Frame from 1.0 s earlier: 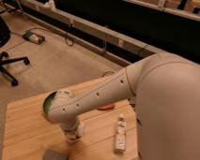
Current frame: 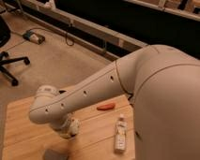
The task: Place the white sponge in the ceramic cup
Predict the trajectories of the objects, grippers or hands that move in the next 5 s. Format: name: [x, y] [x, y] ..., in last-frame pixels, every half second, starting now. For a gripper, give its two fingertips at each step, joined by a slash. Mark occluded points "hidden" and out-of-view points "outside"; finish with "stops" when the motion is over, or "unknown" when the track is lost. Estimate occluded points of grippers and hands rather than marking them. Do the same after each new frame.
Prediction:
robot's right gripper: [69, 144]/[71, 118] [71, 142]/[73, 117] [75, 134]/[76, 123] [74, 128]/[74, 127] [74, 128]/[74, 127] [73, 128]/[73, 126] [72, 128]/[72, 126] [73, 127]/[73, 125] [71, 124]/[71, 123] [69, 129]/[70, 117] [69, 136]/[70, 111]

